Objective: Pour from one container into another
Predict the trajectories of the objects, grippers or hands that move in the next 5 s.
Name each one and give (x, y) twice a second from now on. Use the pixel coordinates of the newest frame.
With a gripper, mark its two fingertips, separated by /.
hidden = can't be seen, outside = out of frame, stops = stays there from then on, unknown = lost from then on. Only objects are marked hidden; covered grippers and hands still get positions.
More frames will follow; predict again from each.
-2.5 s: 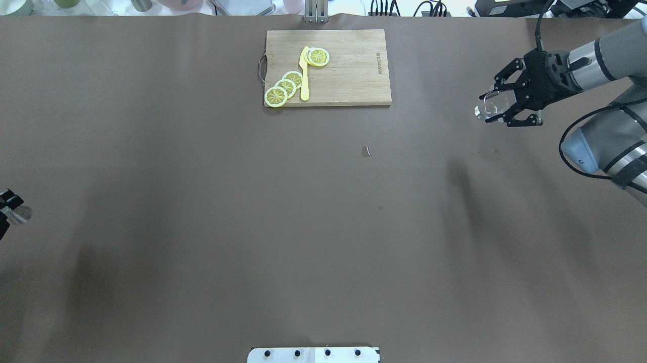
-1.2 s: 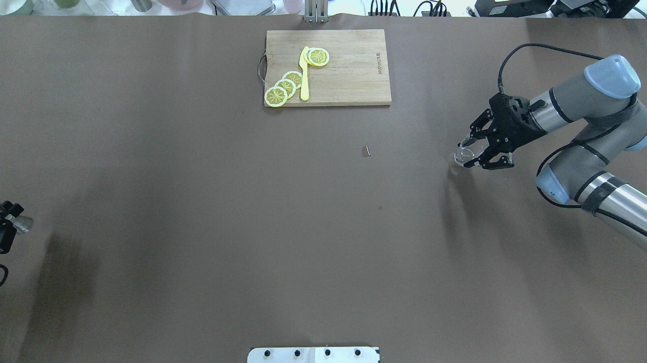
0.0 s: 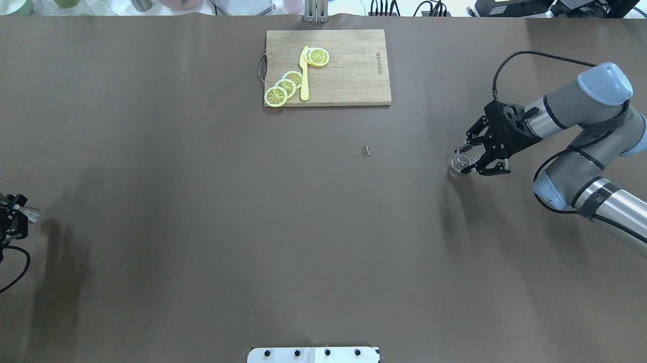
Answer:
steel double-cone jigger: (17, 211) (20, 204) (23, 199) (27, 199) (30, 202) stops
robot's left gripper: (18, 195)/(26, 195) (20, 194)/(28, 194) (27, 189)/(36, 189) (32, 188)/(41, 188) (32, 189)/(44, 188) (29, 190)/(49, 190) (14, 197)/(55, 196) outside/(37, 199) outside/(32, 197) outside/(29, 196) outside/(23, 180)
robot's right gripper: (459, 172)/(453, 155) (455, 171)/(449, 153) (457, 176)/(448, 144) (457, 175)/(447, 141) (458, 160)/(451, 124) (468, 106)/(477, 69) (518, 56)/(544, 27) (592, 60)/(631, 42) outside outside outside

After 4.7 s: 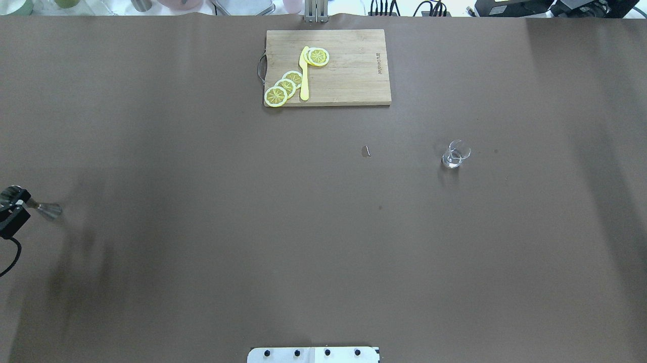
robot's left gripper: outside/(28, 191) outside/(19, 177) outside/(10, 171) outside outside outside outside outside outside outside outside

